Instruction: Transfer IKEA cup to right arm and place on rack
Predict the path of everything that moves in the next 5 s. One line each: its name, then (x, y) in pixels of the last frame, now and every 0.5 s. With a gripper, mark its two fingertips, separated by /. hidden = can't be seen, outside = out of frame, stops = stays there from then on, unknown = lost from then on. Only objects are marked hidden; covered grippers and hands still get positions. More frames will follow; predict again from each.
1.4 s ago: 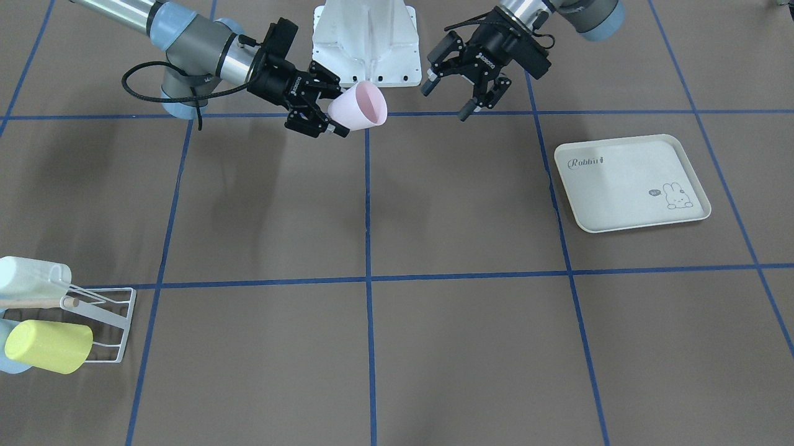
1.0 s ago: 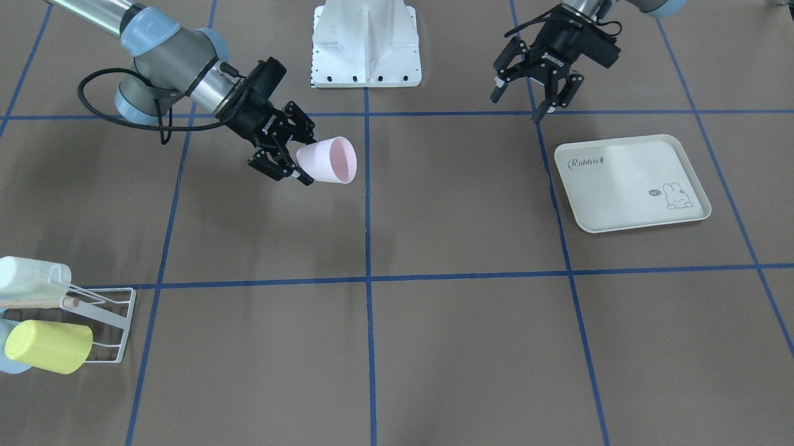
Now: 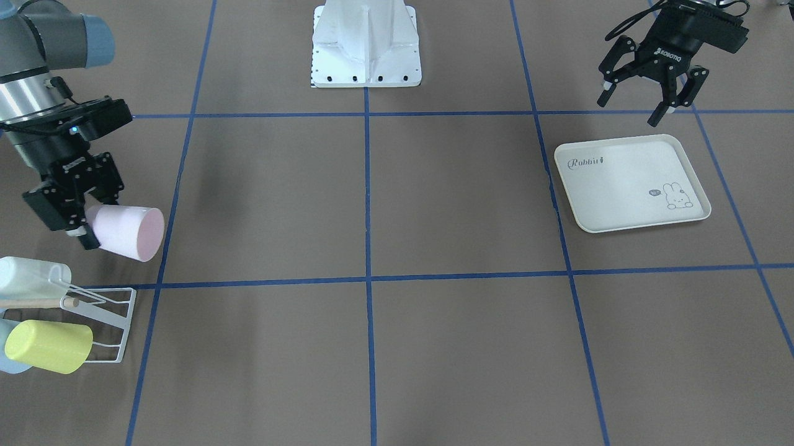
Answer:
pink cup: (125, 232) (84, 237) (42, 241) (11, 246) (26, 248) (33, 254) (37, 261) (45, 268) (65, 275) (74, 278) (74, 278)
robot's right gripper: (133, 223)/(109, 244) (6, 244)/outside outside outside outside outside/(2, 260) outside/(10, 270) (10, 256)/(23, 276) (23, 256)/(39, 278) (9, 251)/(27, 278) outside

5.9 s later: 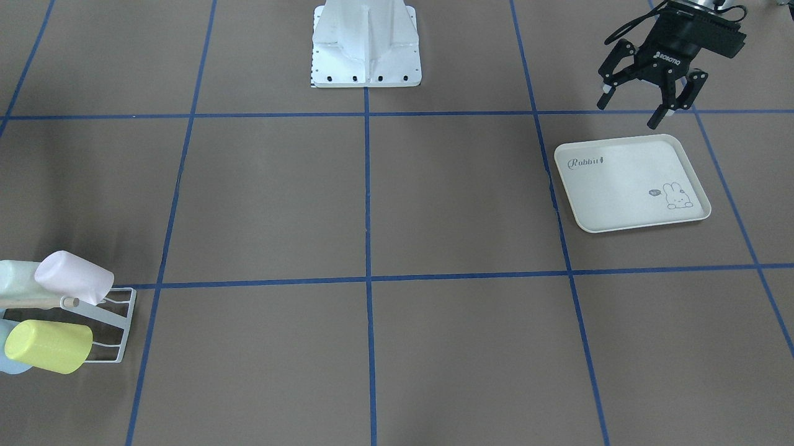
robot's left gripper: (648, 127)/(602, 109) (668, 132)/(619, 113) (771, 131)/(713, 120) outside outside outside outside outside stops

